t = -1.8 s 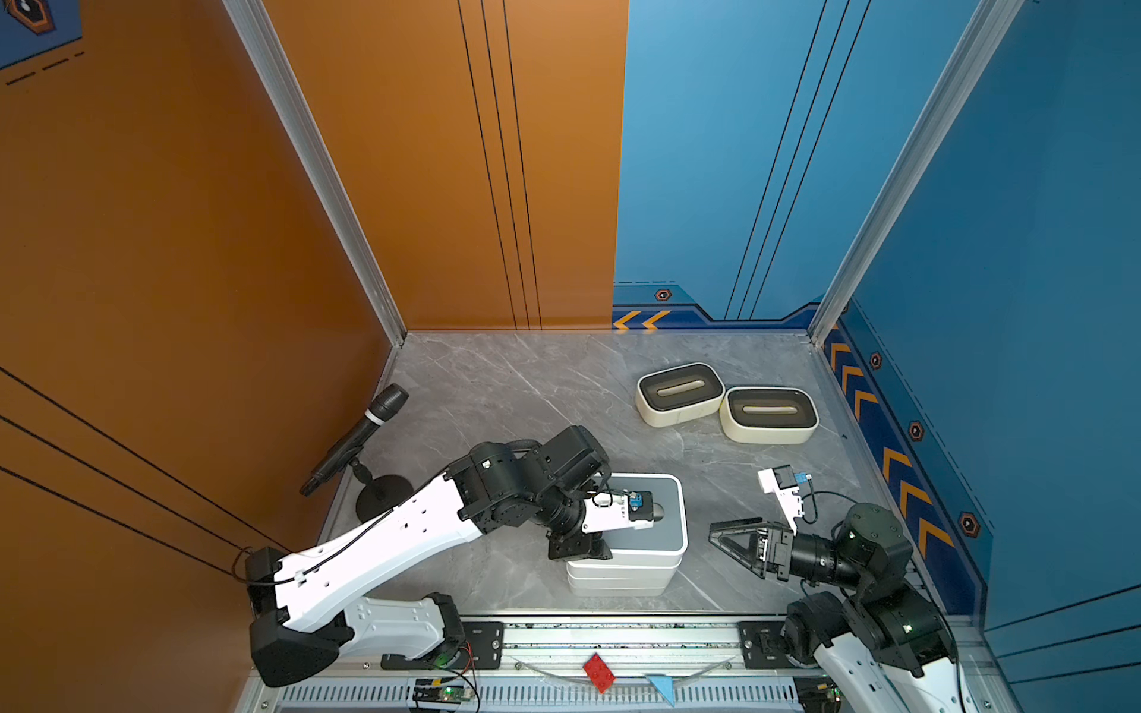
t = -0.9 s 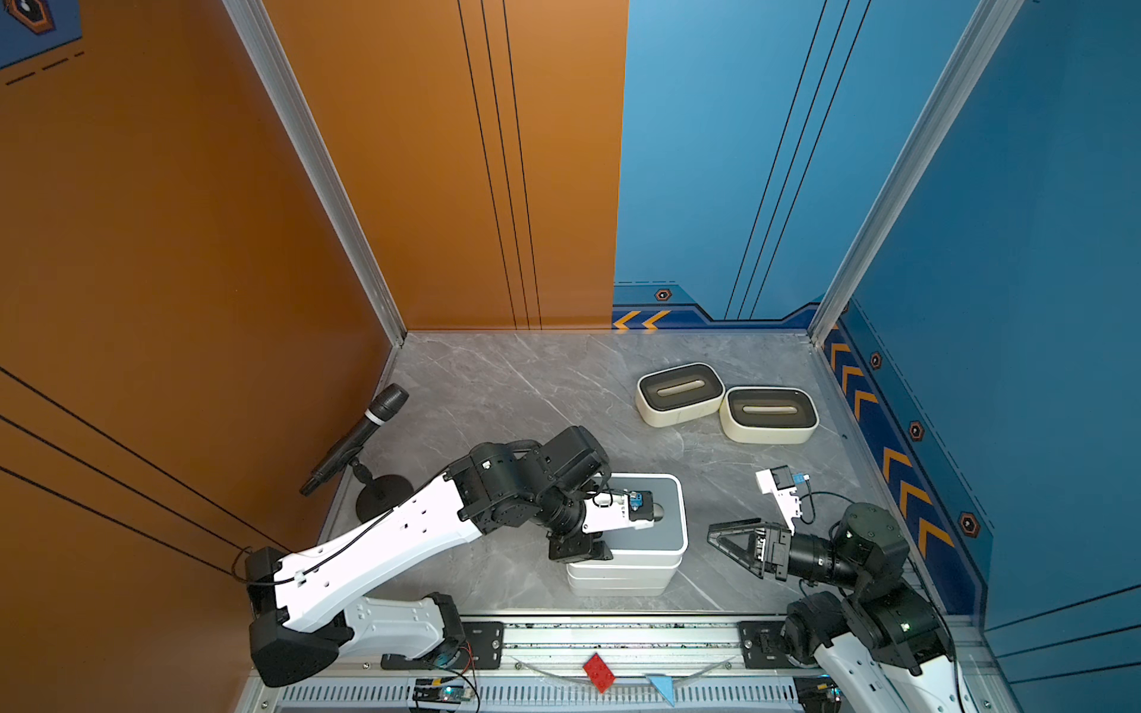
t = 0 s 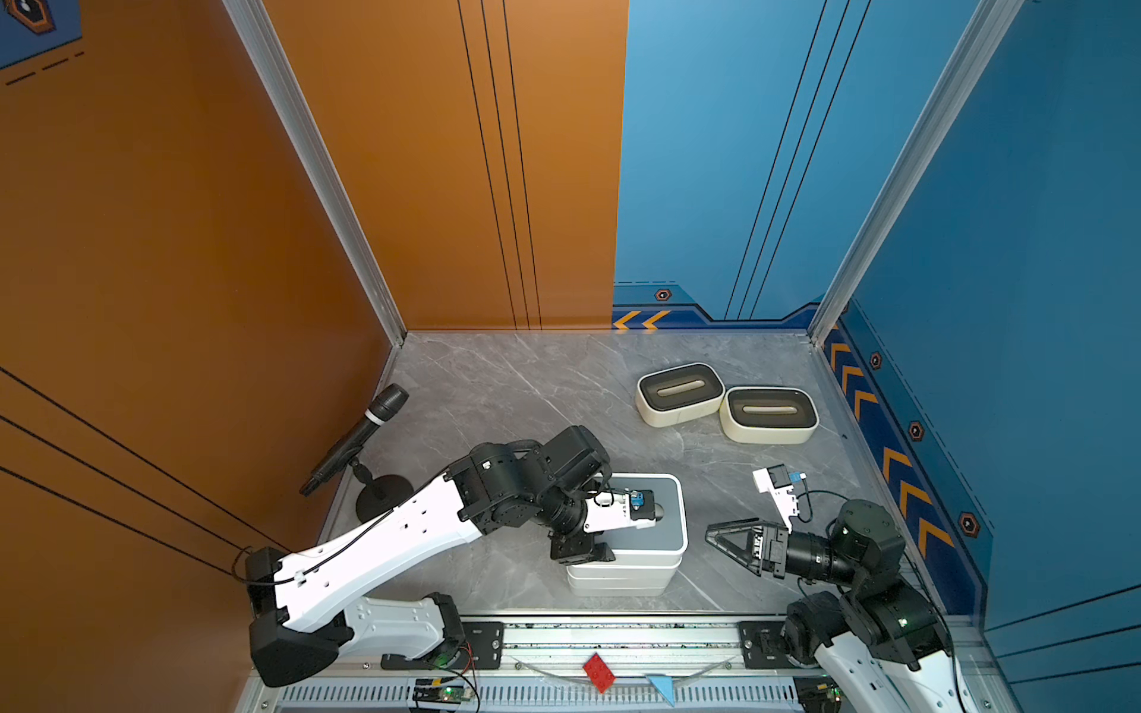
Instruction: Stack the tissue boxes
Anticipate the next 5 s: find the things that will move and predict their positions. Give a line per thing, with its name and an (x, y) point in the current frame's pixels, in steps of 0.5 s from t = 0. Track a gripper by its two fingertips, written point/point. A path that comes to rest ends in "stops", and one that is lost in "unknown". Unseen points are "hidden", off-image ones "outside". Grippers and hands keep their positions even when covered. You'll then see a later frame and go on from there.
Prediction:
robot's left gripper: (611, 522)/(611, 560) (610, 517)/(610, 562) (615, 502)/(616, 566) (627, 466)/(635, 532) (606, 383)/(639, 418) (542, 377)/(577, 372) (536, 369)/(567, 362) (539, 366)/(570, 361) (544, 368)/(574, 363) stops
robot's right gripper: (706, 535)/(708, 530) (705, 527)/(708, 524) (706, 513)/(711, 509) (721, 463)/(733, 463) (735, 397)/(768, 407) (700, 376)/(739, 351) (690, 391)/(703, 357) (690, 394)/(695, 364) (691, 413)/(692, 387) (690, 414)/(690, 388) (674, 418)/(673, 399)

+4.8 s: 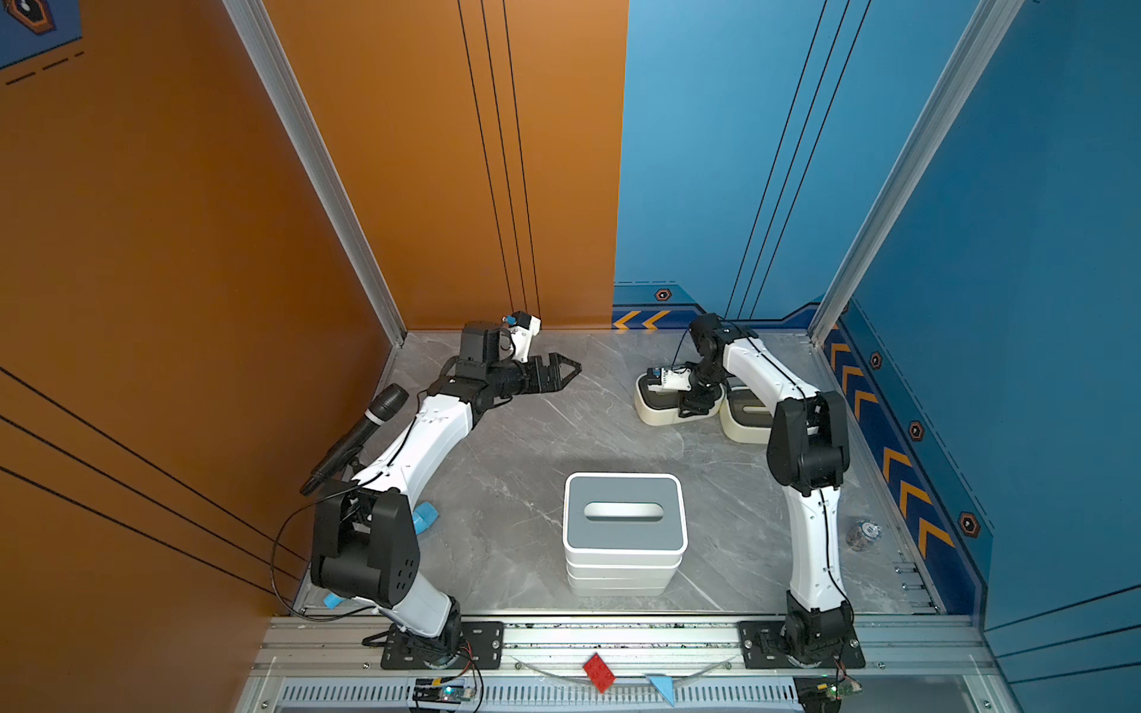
cream tissue box with dark lid: (678, 396) (675, 407) (676, 414) (687, 406) (699, 400) (705, 397) (701, 399) (680, 414) (663, 426) (644, 421) (638, 433)
robot's left gripper: (551, 371)/(580, 368) (551, 371)/(581, 368) (552, 371)/(582, 370) (559, 377)/(590, 386) (540, 424)/(568, 439) (536, 438)/(562, 443) (535, 446)/(559, 442) (535, 456)/(558, 452) (526, 460)/(548, 457) (524, 464)/(544, 463) (521, 463)/(540, 463)
robot's right gripper: (681, 416)/(681, 392) (667, 426)/(667, 409) (671, 432)/(676, 413) (682, 424)/(689, 403) (699, 423)/(710, 402) (704, 427)/(715, 402) (696, 429)/(705, 401) (677, 456)/(682, 424) (667, 467)/(670, 433) (648, 474)/(649, 439) (636, 466)/(638, 431)

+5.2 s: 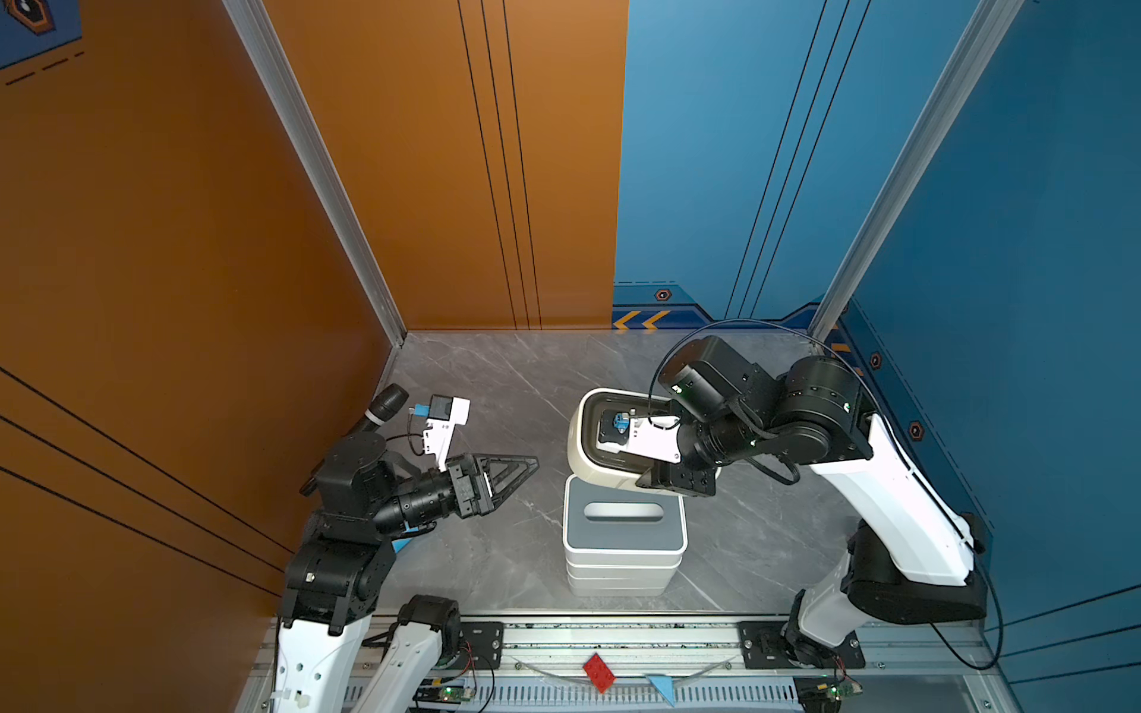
cream tissue box with dark lid: (638, 442) (642, 469) (633, 478) (631, 487) (628, 493) (631, 492) (637, 491) (642, 494) (628, 497) stops
robot's left gripper: (519, 460)/(537, 460) (529, 465)/(541, 453) (532, 477)/(546, 471) (535, 485)/(548, 480) (535, 487)/(549, 485) stops
robot's right gripper: (641, 482)/(642, 447) (647, 510)/(647, 472) (636, 521)/(636, 483) (632, 532)/(631, 494) (624, 537)/(624, 501) (626, 533)/(626, 497) (628, 529)/(629, 494) (644, 534)/(644, 499) (626, 533)/(626, 497) (618, 538)/(617, 502) (619, 540)/(617, 504)

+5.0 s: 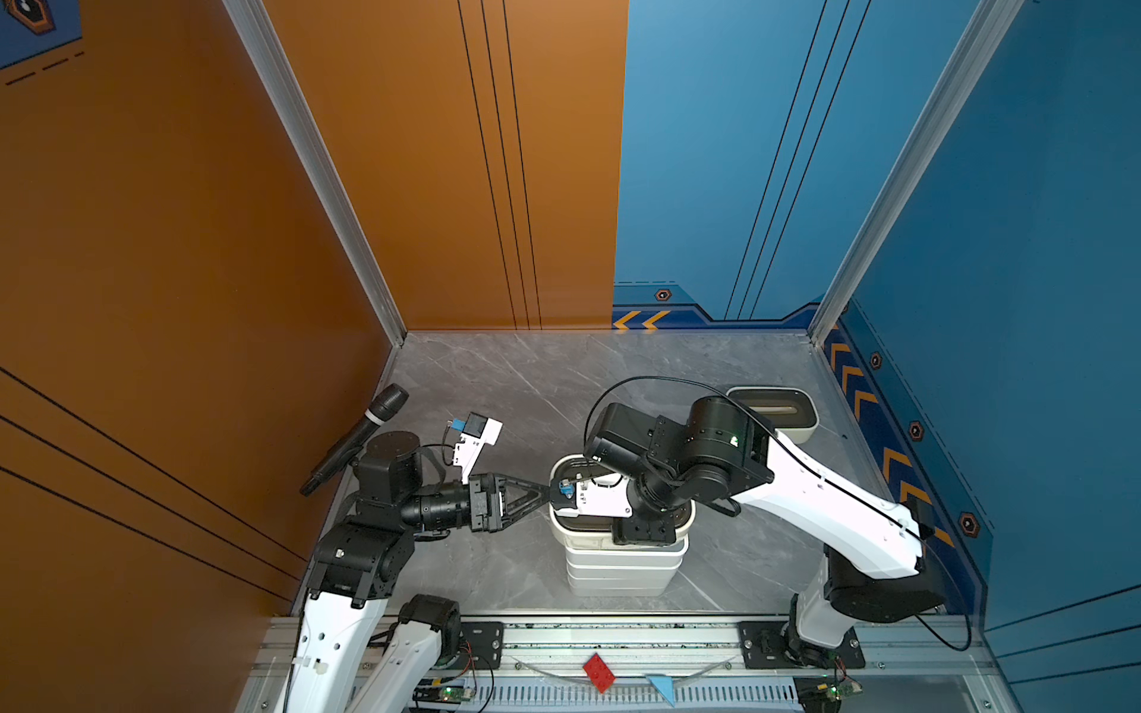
robot's left gripper: (538, 491)/(552, 492) (539, 491)/(552, 493) (539, 491)/(552, 492) (539, 492)/(553, 493) (540, 492)/(554, 493) (540, 492)/(553, 495) (540, 493)/(553, 496) (540, 492)/(553, 495) (537, 456)/(553, 462) (519, 401)/(547, 388) (518, 380)/(548, 365)
robot's right gripper: (619, 540)/(617, 504) (620, 540)/(618, 505) (622, 539)/(621, 504) (624, 542)/(623, 506) (626, 544)/(624, 508) (626, 562)/(623, 493) (626, 560)/(623, 494) (629, 548)/(627, 478) (696, 475)/(725, 410) (769, 370)/(818, 377) (785, 388)/(837, 377)

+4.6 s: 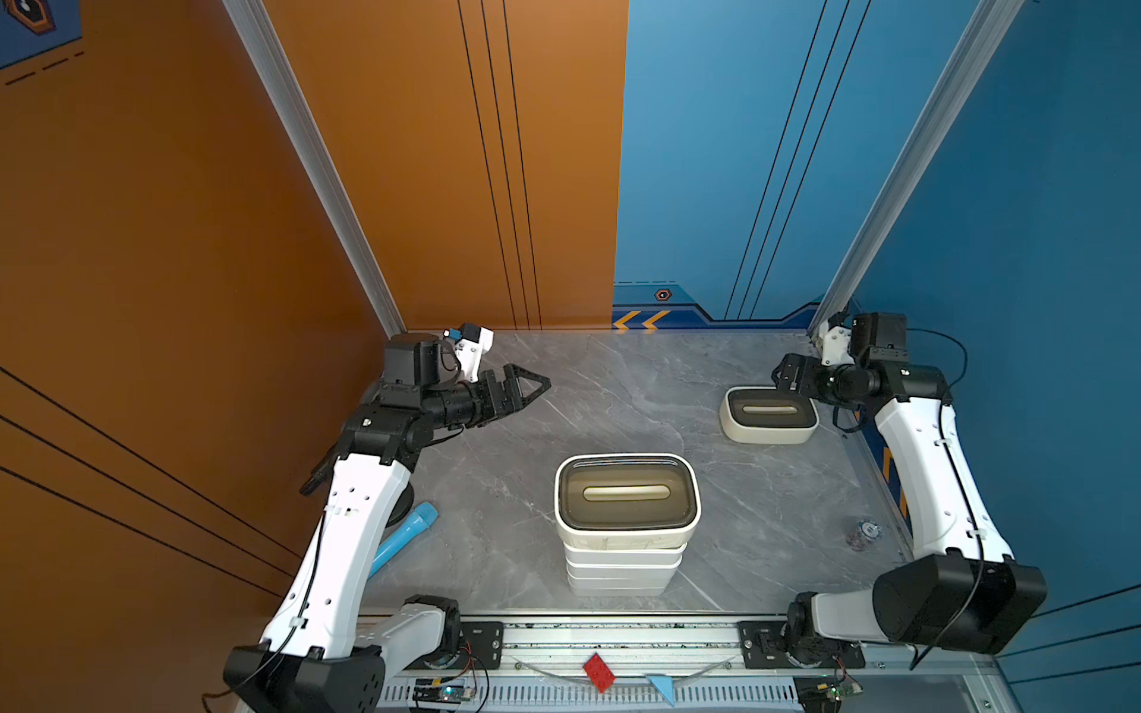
cream tissue box with dark lid: (768, 414) (768, 414) (768, 414) (768, 414) (768, 414) (768, 414) (765, 414) (754, 413) (733, 397) (736, 383) (716, 369)
robot's left gripper: (519, 397)/(548, 383) (518, 378)/(547, 364) (532, 373)/(553, 363) (533, 381)/(552, 370) (534, 382)/(552, 371) (538, 385)/(555, 374) (542, 387)/(558, 376) (545, 387)/(562, 377) (530, 418)/(553, 408) (520, 439)/(541, 431) (526, 444)/(543, 434)
robot's right gripper: (774, 374)/(822, 386) (785, 393)/(835, 376) (784, 436)/(795, 406) (777, 436)/(784, 410) (774, 436)/(781, 412) (771, 436)/(778, 412) (765, 435)/(771, 414) (744, 433)/(748, 415) (726, 422)/(732, 402) (731, 416)/(738, 391) (716, 406)/(724, 375)

